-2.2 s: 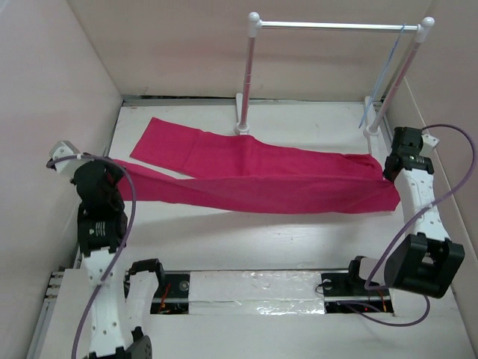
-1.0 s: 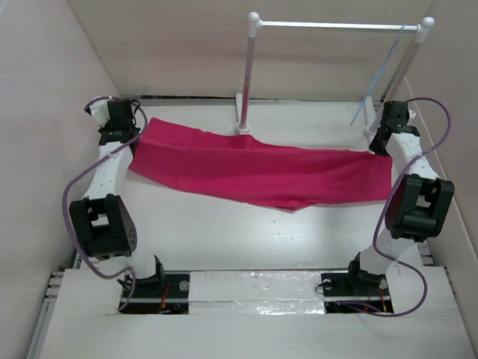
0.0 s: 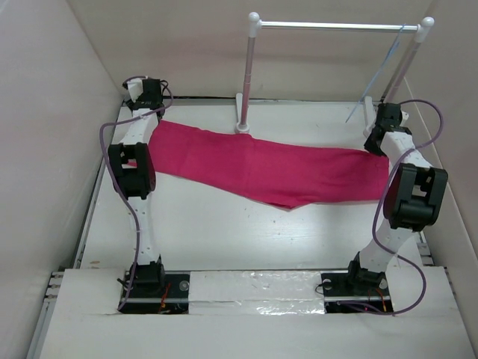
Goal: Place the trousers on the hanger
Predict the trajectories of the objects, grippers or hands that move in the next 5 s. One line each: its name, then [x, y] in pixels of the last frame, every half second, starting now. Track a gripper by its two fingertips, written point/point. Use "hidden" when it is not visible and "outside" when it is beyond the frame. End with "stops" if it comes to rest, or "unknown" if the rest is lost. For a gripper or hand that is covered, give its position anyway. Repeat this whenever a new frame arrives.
pink trousers: [264, 168] [264, 168] [264, 168] [266, 168] [252, 178] [248, 183] [249, 188] [250, 191] [250, 191] [243, 191] [232, 189]
robot's left gripper: [141, 120]/[149, 115] [140, 146]/[155, 133] [152, 177]/[165, 162] [161, 162]/[162, 160] [146, 188]/[148, 186] [141, 188]/[142, 186] [143, 202]/[146, 196] [146, 183]/[151, 173] [190, 171]/[192, 169] [241, 194]/[243, 194] [235, 215]/[237, 214]
robot's right gripper: [374, 152]/[375, 153] [360, 148]/[379, 164] [344, 179]/[345, 179] [334, 184]/[340, 186] [345, 192]/[361, 204] [355, 192]/[355, 192] [363, 202]/[363, 202] [371, 198]/[385, 217] [376, 198]/[381, 207] [350, 168]/[350, 168] [300, 172]/[300, 172]

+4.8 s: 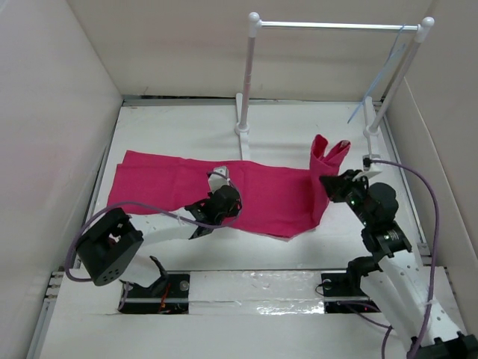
pink trousers: [233, 191] [229, 186] [256, 183] [254, 190] [217, 201] [214, 208] [214, 208] [214, 206] [214, 202] stops
robot's left gripper: [235, 203]/[238, 202] [240, 216]/[242, 216] [288, 222]/[290, 222] [210, 170]/[218, 165] [153, 151]/[163, 145] [157, 161]/[168, 155] [234, 196]/[239, 195] [262, 226]/[265, 226] [261, 222]/[263, 222] [252, 184]/[255, 184] [246, 187]/[253, 189]
robot's right gripper: [320, 176]/[320, 176] [305, 140]/[305, 140] [320, 117]/[320, 117] [280, 123]/[281, 123] [180, 150]/[181, 149] [198, 198]/[199, 198] [279, 199]/[294, 196] [282, 191]/[282, 191] [282, 163]/[294, 162] [363, 78]/[385, 84] [363, 85]/[384, 93]

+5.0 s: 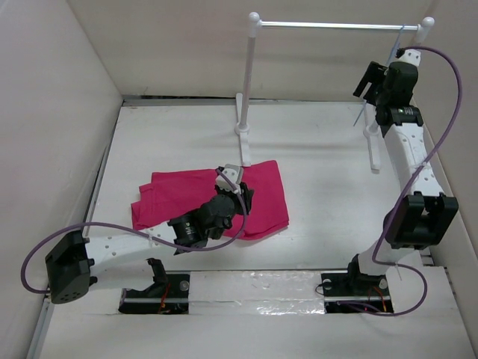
light blue wire hanger: [381, 75] [384, 76] [389, 66] [340, 126] [307, 167] [301, 174] [301, 174] [297, 188] [296, 203] [291, 205] [286, 203]
robot's left gripper: [246, 187]/[253, 189] [245, 187]/[252, 188] [244, 186]/[252, 188] [246, 186]/[257, 189] [286, 173]/[297, 176] [297, 158]/[307, 159] [301, 148]/[308, 149] [292, 165]/[295, 165] [287, 184]/[290, 183] [276, 184]/[278, 183] [272, 184]/[274, 183]
robot's right gripper: [363, 85]/[384, 93] [371, 97]/[371, 97] [380, 87]/[380, 87] [338, 141]/[338, 141] [308, 188]/[308, 188] [302, 192]/[302, 192] [301, 192]/[301, 192] [296, 193]/[310, 191] [305, 191]/[305, 191] [282, 200]/[289, 199] [278, 198]/[278, 198]

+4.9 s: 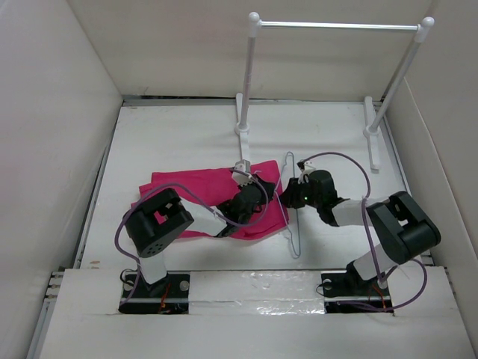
pink trousers: [214, 202] [226, 202] [248, 200] [265, 198] [265, 198] [266, 199] [267, 199] [264, 198] [256, 197] [256, 174] [301, 133]
light blue wire hanger: [288, 203] [279, 203] [269, 206] [262, 208] [265, 206] [267, 205] [269, 200] [268, 199] [264, 193] [274, 162] [317, 109]
robot's left gripper: [272, 184]/[274, 183] [265, 182]/[267, 182] [251, 188]/[254, 187] [253, 185]/[255, 185] [262, 180]/[265, 181] [268, 180]/[270, 181] [268, 174]/[271, 175] [265, 174]/[268, 175] [272, 148]/[289, 153] [216, 130]/[238, 134] [218, 173]/[232, 175]
robot's right gripper: [277, 198]/[280, 198] [291, 193]/[291, 193] [328, 185]/[328, 185] [329, 188]/[329, 188] [329, 191]/[329, 191] [319, 184]/[333, 185] [268, 201]/[275, 198] [259, 206]/[259, 206] [256, 197]/[256, 197] [267, 162]/[267, 162] [309, 111]/[309, 111]

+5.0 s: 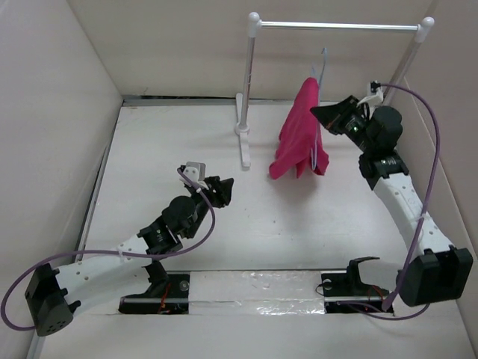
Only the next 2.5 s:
pink trousers: [301, 133] [330, 120] [351, 110] [354, 109] [348, 107] [351, 111]
light blue wire hanger: [317, 109] [351, 87] [373, 71] [378, 74] [376, 78] [378, 80]
robot's right gripper: [311, 108]/[311, 108] [346, 85]/[346, 85] [371, 68]/[371, 68] [372, 75]/[372, 75] [375, 62]/[386, 75] [338, 123]/[351, 129]

